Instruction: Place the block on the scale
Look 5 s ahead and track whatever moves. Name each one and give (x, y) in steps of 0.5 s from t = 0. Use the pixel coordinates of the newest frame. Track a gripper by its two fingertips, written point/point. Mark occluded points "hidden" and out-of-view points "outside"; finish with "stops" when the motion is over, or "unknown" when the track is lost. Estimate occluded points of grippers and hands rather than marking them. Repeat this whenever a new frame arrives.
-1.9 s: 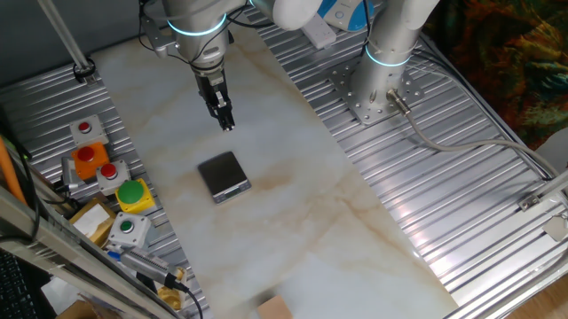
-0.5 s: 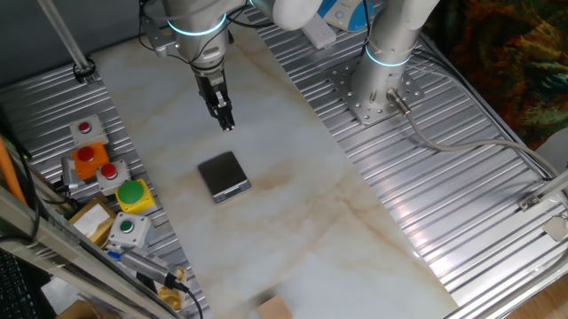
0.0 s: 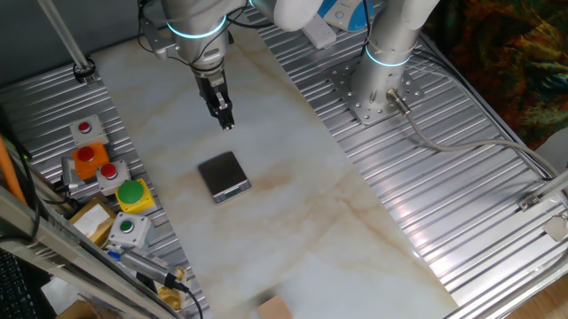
gripper: (227, 130)/(211, 101) (223, 125)/(214, 110) (220, 118)/(219, 117) (226, 128)/(226, 128) (244, 158)/(244, 158) (245, 158)/(245, 158) (229, 181)/(229, 181) (226, 190)/(226, 190) stops

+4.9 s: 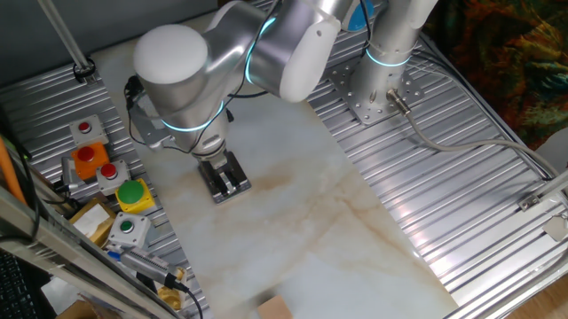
gripper: (226, 189)/(226, 189) (226, 190)/(226, 190) (226, 189)/(226, 189) (228, 190)/(228, 190) (242, 210)/(242, 210) (269, 247)/(269, 247) (289, 290)/(289, 290) outside (305, 315)/(305, 315) (298, 305)/(298, 305) (296, 306)/(296, 306)

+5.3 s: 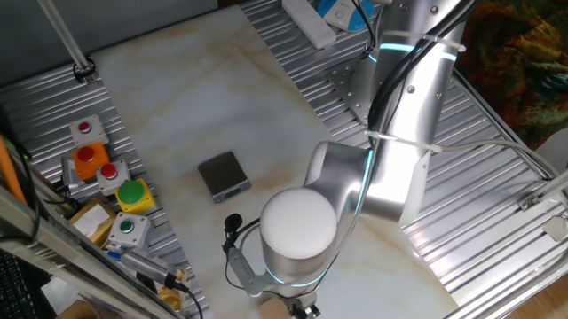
gripper: (296, 307)/(293, 303) (290, 317)/(273, 293) outside/(266, 288) outside/(265, 291) outside/(264, 292) outside/(269, 298) (286, 317)/(270, 298) (289, 315)/(272, 295) stops

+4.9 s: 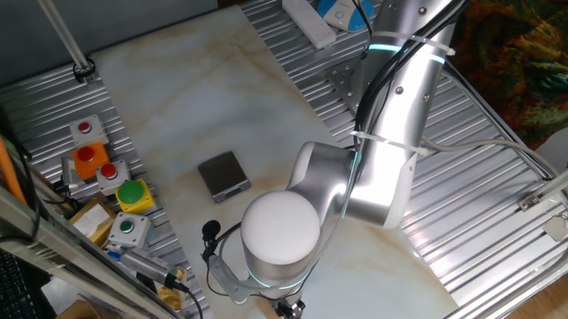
wooden block: (272, 308) (272, 308) (268, 289) (260, 256) (245, 212) (231, 187) (223, 183) stops
gripper: (288, 311)/(270, 291) (288, 311)/(270, 291) (286, 306)/(268, 286) (276, 257)/(257, 240) (261, 213)/(241, 199) (246, 185)/(226, 173) (237, 185)/(219, 172) (233, 190)/(217, 175) stops

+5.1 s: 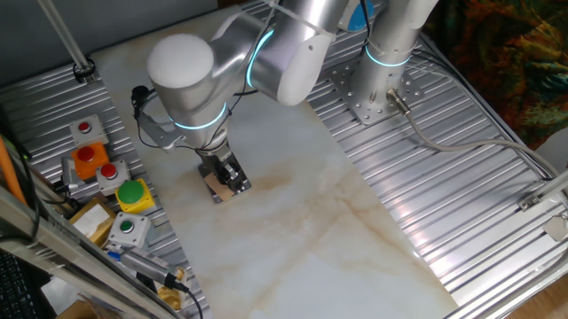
wooden block: (220, 185) (219, 186) (218, 181) (217, 175) (216, 171) (217, 166) (217, 163) (217, 165) (217, 166) stops
gripper: (234, 188)/(218, 173) (232, 190)/(219, 173) (231, 191)/(221, 172) (228, 181)/(216, 164) (229, 173)/(217, 157) (227, 168)/(215, 152) (227, 167)/(215, 151) (226, 169)/(214, 153) (226, 170)/(215, 155) stops

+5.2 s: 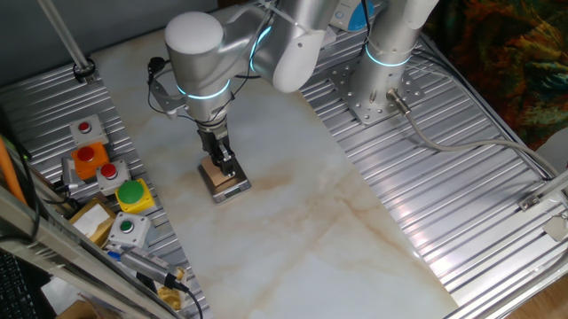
gripper: (226, 174)/(215, 159) (226, 174)/(215, 159) (226, 174)/(215, 159) (226, 174)/(215, 159) (226, 174)/(215, 159) (227, 175)/(214, 157) (230, 177)/(210, 151) (230, 173)/(210, 148) (227, 163)/(210, 142) (227, 144)/(210, 126) (224, 142)/(214, 126)

